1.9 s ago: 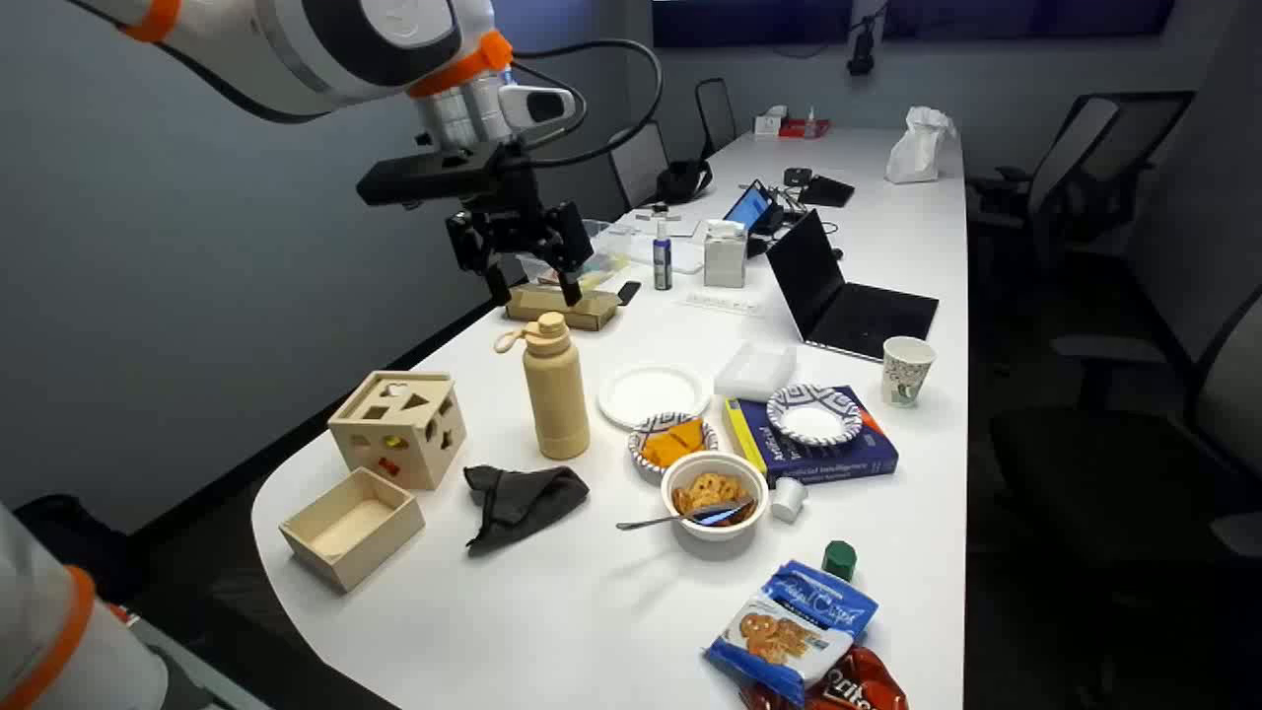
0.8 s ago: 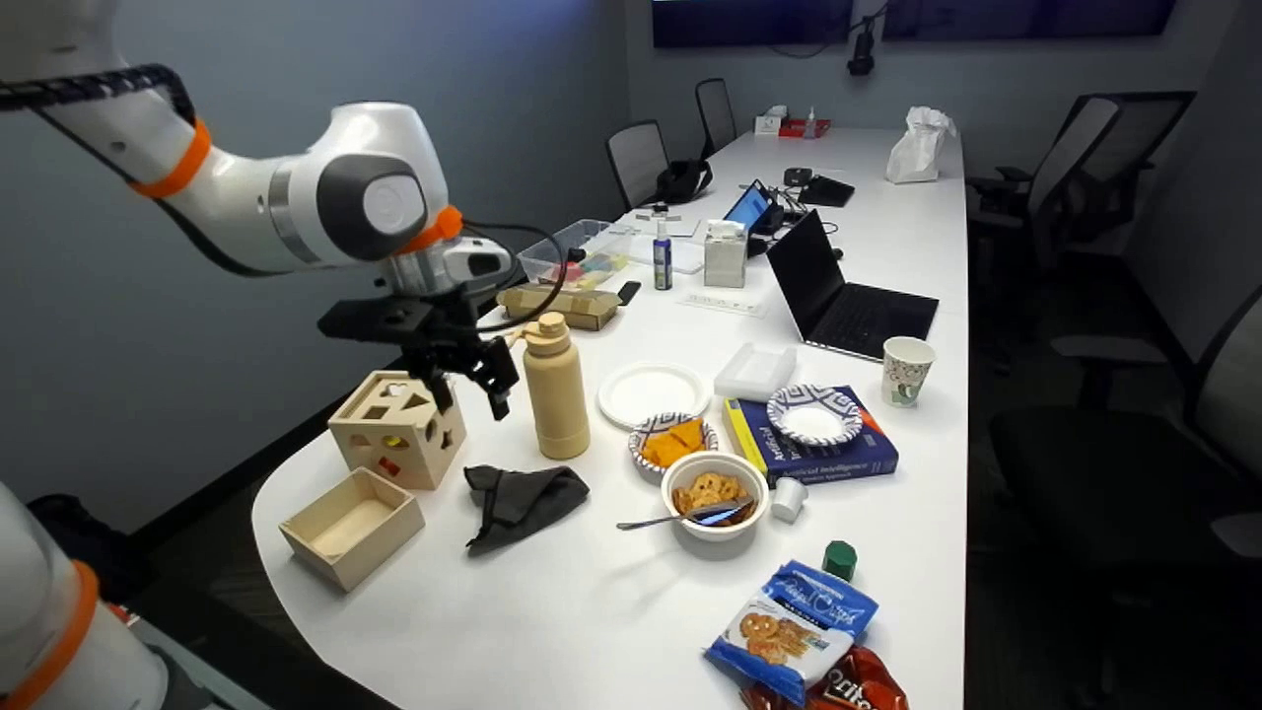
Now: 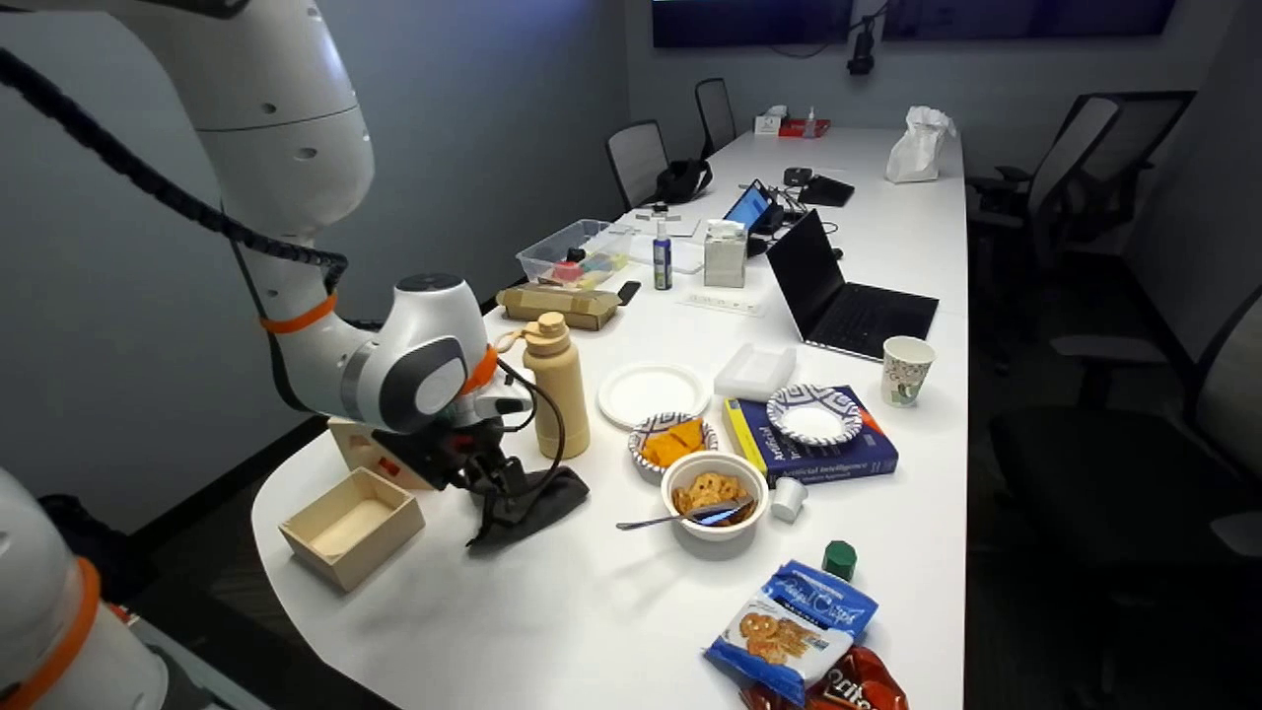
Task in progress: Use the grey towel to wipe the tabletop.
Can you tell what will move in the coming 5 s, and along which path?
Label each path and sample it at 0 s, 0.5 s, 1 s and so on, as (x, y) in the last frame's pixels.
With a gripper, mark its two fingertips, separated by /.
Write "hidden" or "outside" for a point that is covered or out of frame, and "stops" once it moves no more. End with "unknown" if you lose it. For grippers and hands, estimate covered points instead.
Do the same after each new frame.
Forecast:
grey towel: (521, 503) (525, 503) (529, 501) (496, 493) (549, 524) (589, 519) (569, 500) (577, 516) (590, 538) (599, 560) (566, 590)
gripper: (512, 507)/(475, 481) (512, 514)/(497, 502) (512, 508)/(509, 506) (479, 502)/(477, 500) (527, 531)/(525, 529) (573, 529)/(572, 527) (550, 505)/(548, 503) (529, 560)/(528, 558) (564, 613)/(564, 610) (576, 546)/(575, 543) (543, 592)/(543, 588)

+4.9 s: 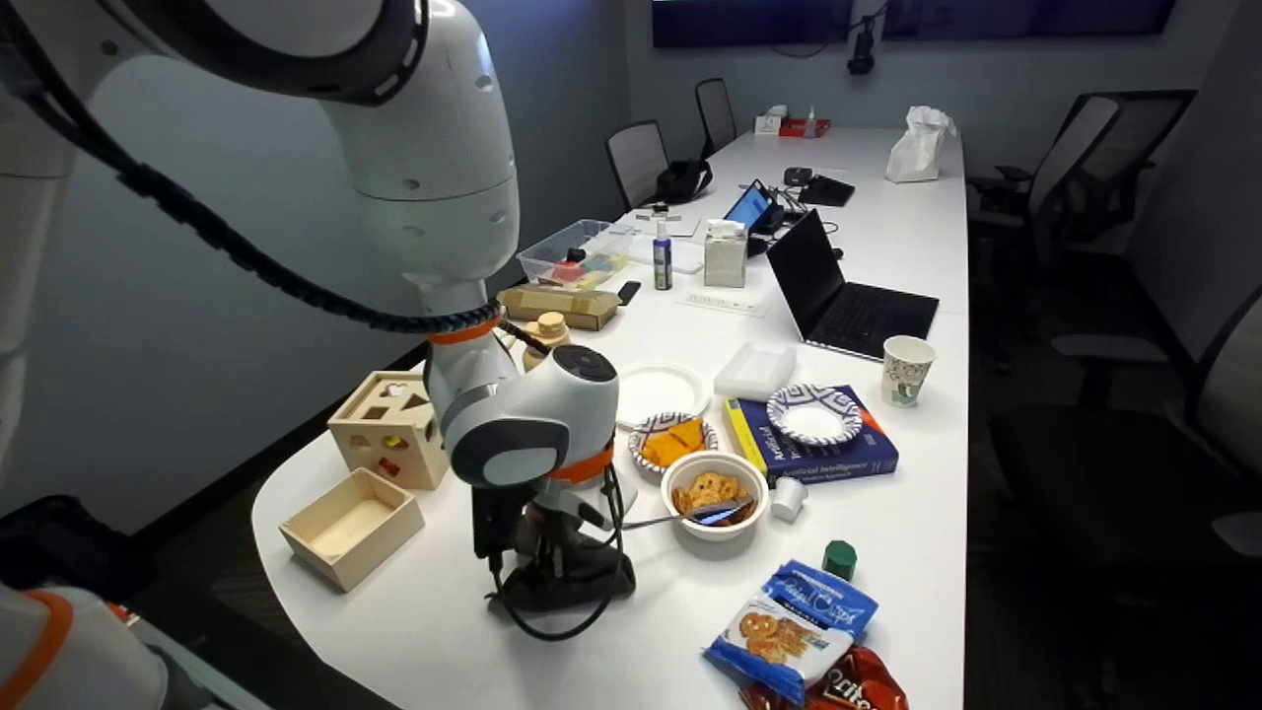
grey towel: (564, 578) (582, 670) (585, 621) (543, 603) (527, 589) (539, 572) (518, 546) (473, 570) (454, 602) (453, 606) (442, 568)
gripper: (543, 580)/(542, 577) (561, 668)/(562, 663) (572, 613)/(572, 609) (511, 593)/(510, 590) (502, 623)/(502, 620) (531, 608)/(531, 604) (495, 544)/(494, 541) (459, 566)/(458, 563) (421, 639)/(421, 635) (436, 611)/(436, 607) (426, 579)/(425, 576)

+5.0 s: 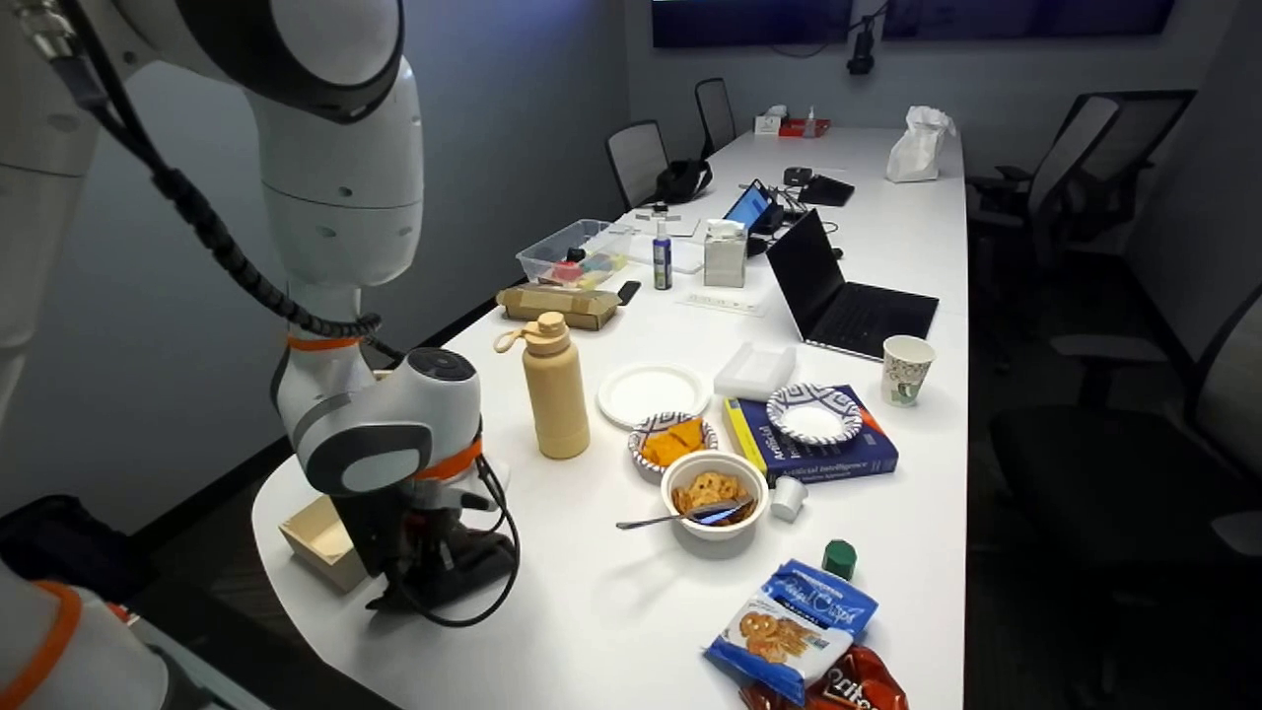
grey towel: (442, 568) (459, 567) (509, 517) (505, 487) (532, 489) (562, 492) (582, 498) (565, 529) (550, 598) (592, 598) (635, 598)
gripper: (426, 579)/(425, 576) (440, 578)/(439, 575) (492, 525)/(490, 523) (490, 495)/(489, 493) (511, 517)/(509, 515) (553, 515)/(552, 513) (566, 501)/(564, 498) (544, 533)/(543, 530) (526, 603)/(525, 599) (570, 602)/(570, 598) (613, 590)/(613, 586)

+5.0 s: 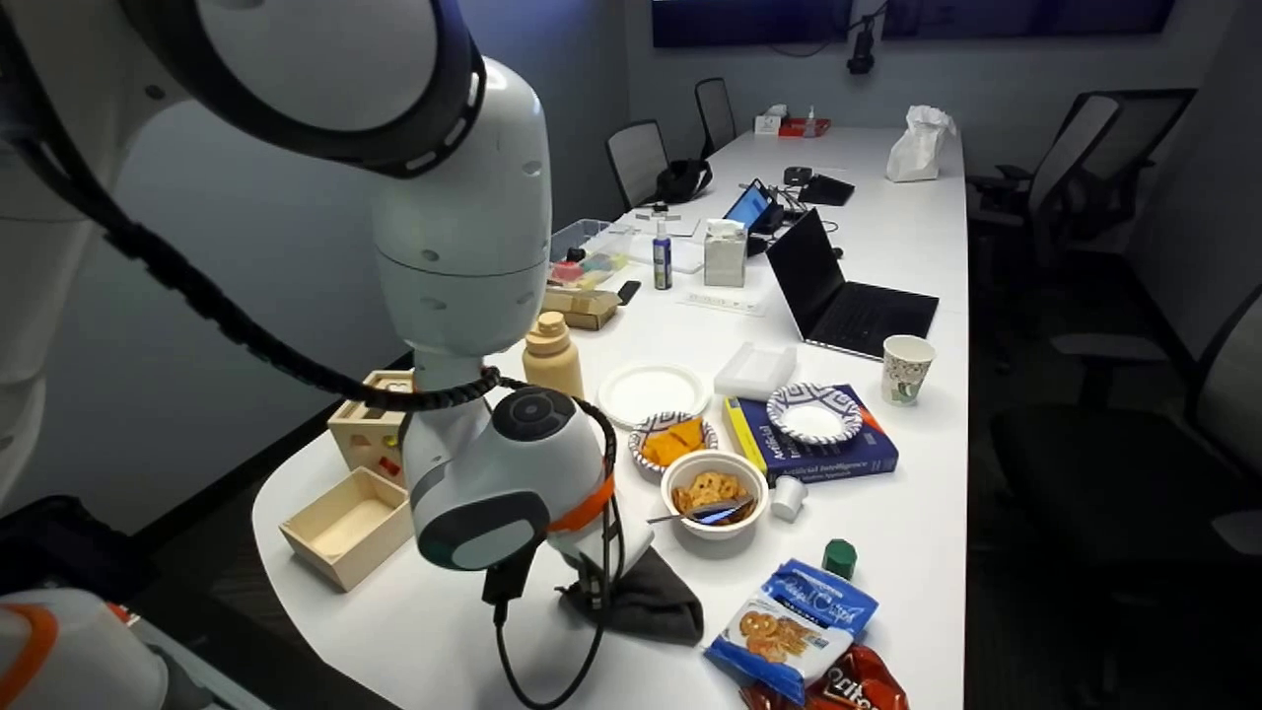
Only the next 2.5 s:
grey towel: (635, 598) (660, 590) stops
gripper: (613, 590)/(613, 586) (644, 584)/(644, 574) (632, 592)/(628, 546) (575, 576)/(567, 519) (537, 532)/(525, 485) (582, 559)/(554, 514)

